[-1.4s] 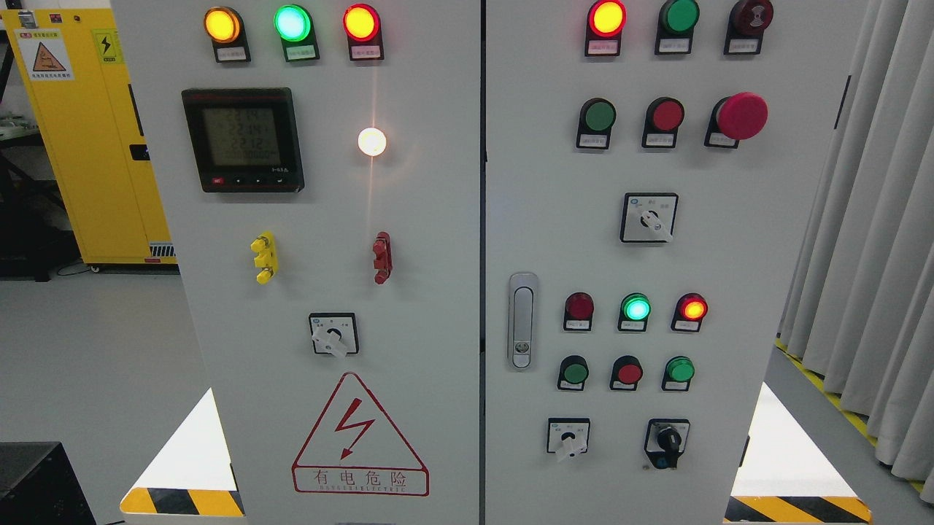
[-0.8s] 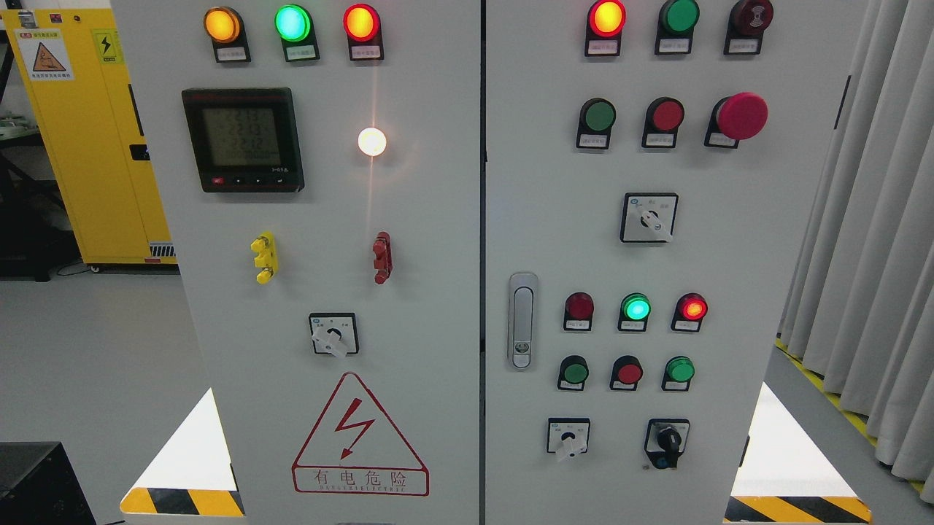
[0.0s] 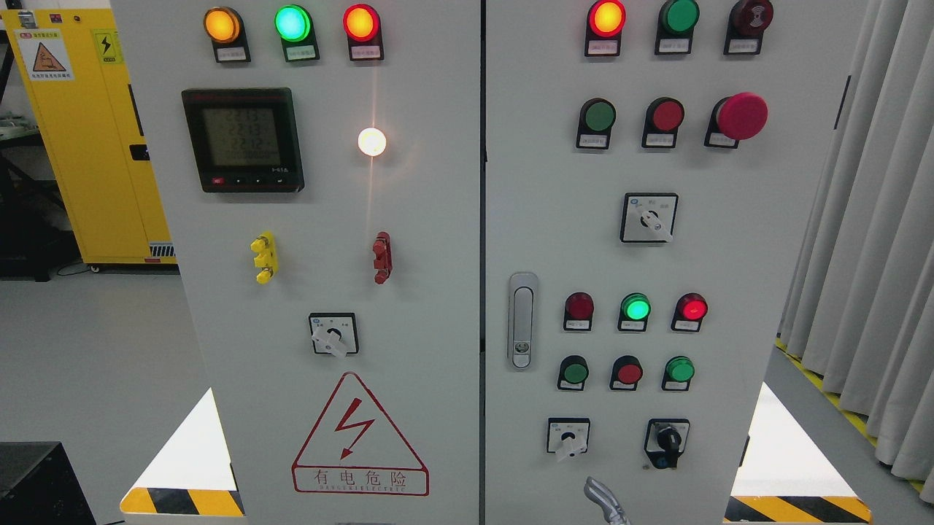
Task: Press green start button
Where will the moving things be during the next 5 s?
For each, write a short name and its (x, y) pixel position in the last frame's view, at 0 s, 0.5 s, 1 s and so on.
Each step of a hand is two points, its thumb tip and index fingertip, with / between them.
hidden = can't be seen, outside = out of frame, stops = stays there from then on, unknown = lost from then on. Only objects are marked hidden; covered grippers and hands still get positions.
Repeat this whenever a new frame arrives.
robot hand: (587, 524)/(590, 480) (590, 524)/(597, 439) (588, 486)/(598, 404) (583, 463)/(586, 383) (573, 457)/(573, 382) (569, 452)/(571, 379) (569, 449)/(571, 379) (568, 448)/(571, 379) (569, 445)/(570, 377) stops

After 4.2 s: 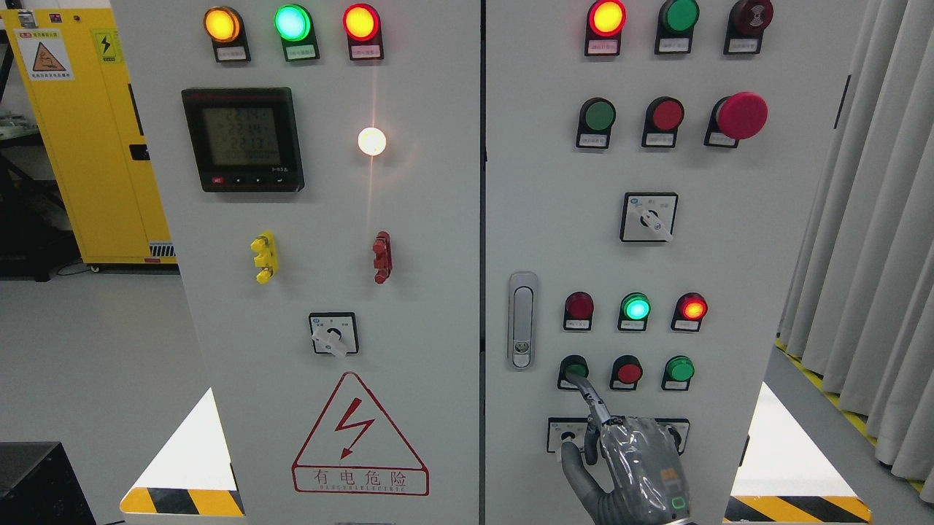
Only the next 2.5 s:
robot's right hand: (578, 478) (581, 476) (580, 477) (581, 477) (574, 480) (574, 436)

